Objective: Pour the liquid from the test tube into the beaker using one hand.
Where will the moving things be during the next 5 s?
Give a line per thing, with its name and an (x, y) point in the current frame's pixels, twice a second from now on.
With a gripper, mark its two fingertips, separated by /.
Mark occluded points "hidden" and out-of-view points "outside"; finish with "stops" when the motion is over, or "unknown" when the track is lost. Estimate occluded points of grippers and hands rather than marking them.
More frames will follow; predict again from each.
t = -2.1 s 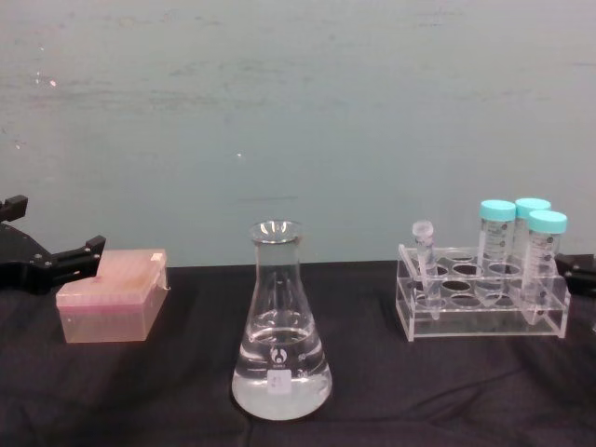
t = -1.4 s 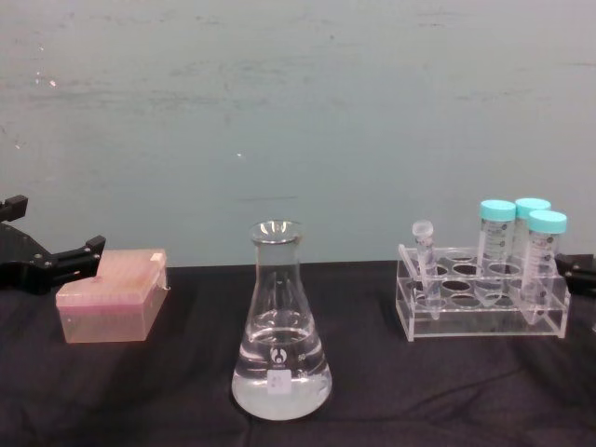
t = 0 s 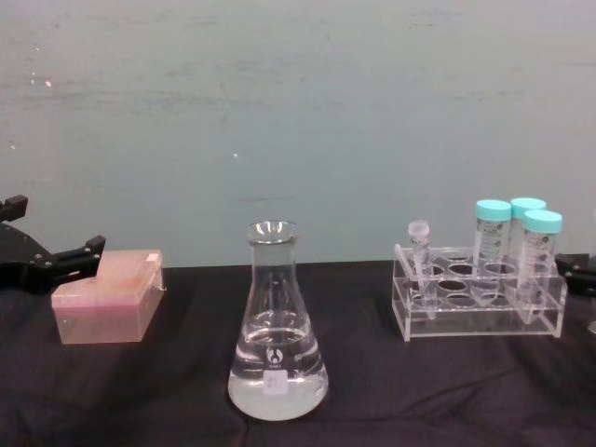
right gripper: (560, 264)/(594, 223) (560, 264)/(594, 223) (526, 250)/(571, 210) (492, 236)/(545, 196) (458, 228)/(517, 187) (424, 239)/(478, 195) (396, 247)/(447, 202) (394, 247)/(445, 206) (395, 255)/(446, 214) (396, 256)/(447, 217) (402, 250)/(438, 221)

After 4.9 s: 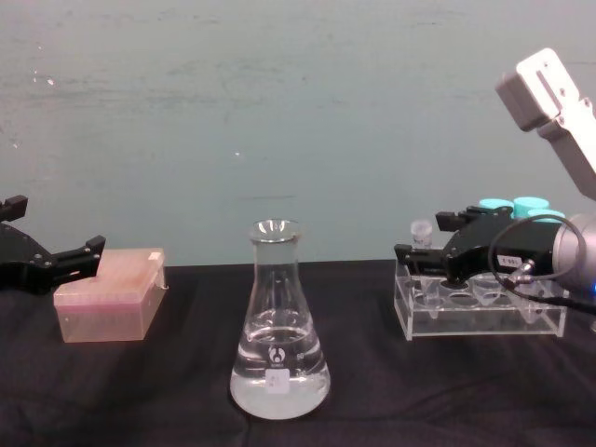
small clear test tube: (426, 270) (426, 270) (426, 268) (426, 268) (425, 262) (415, 217) (387, 203) (359, 188) (343, 185) (335, 187) (330, 188)
right gripper: (399, 252)/(441, 220) (412, 242)/(430, 227) (413, 241)/(429, 228) (413, 241)/(429, 228) (413, 235)/(428, 222) (404, 190)/(421, 177) (374, 179)/(389, 163) (343, 167)/(357, 149) (322, 172)/(334, 150) (311, 185)/(320, 161) (306, 192)/(312, 166)

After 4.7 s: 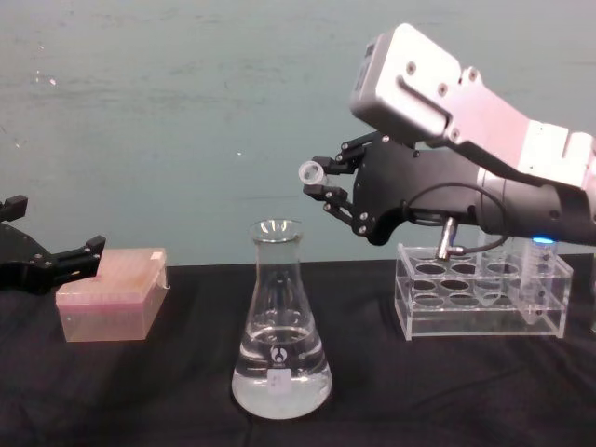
small clear test tube: (332, 188) (329, 188) (326, 187) (324, 184) (320, 183) (314, 181) (311, 177) (307, 174) (304, 172) (307, 169) (308, 167)
right gripper: (307, 190)/(315, 165) (304, 193)/(311, 167) (301, 195)/(306, 168) (298, 196)/(301, 169) (295, 198)/(297, 170) (290, 198)/(290, 170) (288, 198)/(286, 170) stops

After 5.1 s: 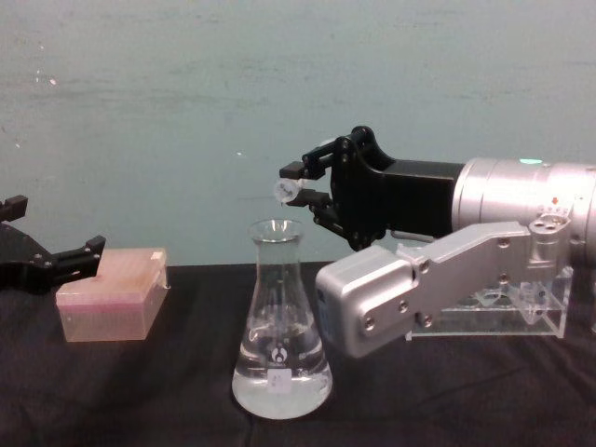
small clear test tube: (307, 168) (307, 163) (334, 115) (415, 139) (433, 171) (438, 194) (433, 209) (432, 221) (433, 231) (432, 235) (435, 259)
right gripper: (289, 199)/(282, 172) (286, 186)/(283, 158) (310, 116)/(321, 90) (395, 114)/(413, 96) (419, 140)/(438, 126) (427, 161)/(446, 148) (423, 175)/(442, 164) (423, 187)/(442, 177) (424, 197)/(442, 187) (424, 200)/(442, 191) (413, 204)/(449, 188)

